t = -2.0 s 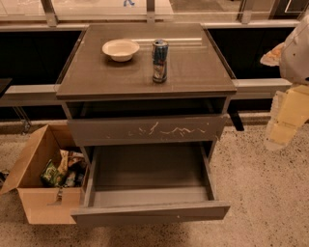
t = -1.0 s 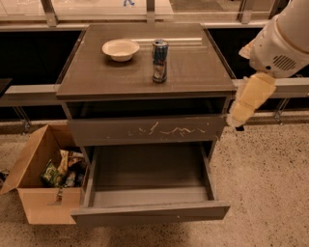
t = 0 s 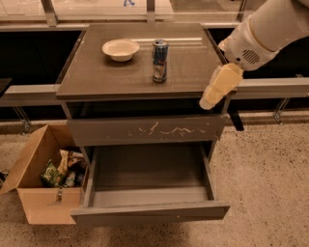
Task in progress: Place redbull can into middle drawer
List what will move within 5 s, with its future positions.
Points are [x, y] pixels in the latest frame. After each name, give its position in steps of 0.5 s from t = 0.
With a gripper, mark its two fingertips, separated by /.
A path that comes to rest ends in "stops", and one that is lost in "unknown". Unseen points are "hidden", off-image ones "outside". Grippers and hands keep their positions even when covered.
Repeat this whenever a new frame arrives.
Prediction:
redbull can: [160, 61] [160, 61] [160, 61] [160, 61] [159, 61] [159, 61] [156, 62] [156, 57] [156, 51] [154, 65] [149, 88]
robot gripper: [205, 106]/[220, 46] [191, 90]/[203, 45] [177, 75]/[186, 43] [165, 64]/[172, 42] [157, 63]/[165, 43] [150, 61]/[158, 44] [148, 57]/[152, 48] [149, 53]/[153, 42] [150, 49]/[154, 37] [147, 63]/[150, 49] [142, 89]/[143, 72]

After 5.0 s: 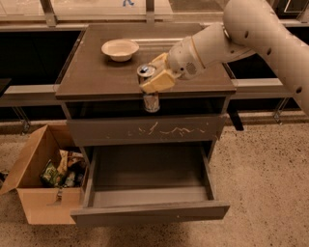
redbull can: [149, 88] [145, 118] [144, 127] [147, 153] [150, 173] [152, 172] [157, 171] [162, 171] [167, 171] [167, 172] [167, 176]
robot gripper: [142, 89]/[143, 72] [138, 118]/[138, 102] [136, 128]/[137, 112] [139, 154]/[140, 139] [142, 174]/[143, 160] [144, 174]/[146, 160] [150, 173]/[152, 160] [155, 173]/[157, 160] [160, 174]/[162, 161] [161, 174]/[162, 161] [161, 177]/[163, 164]

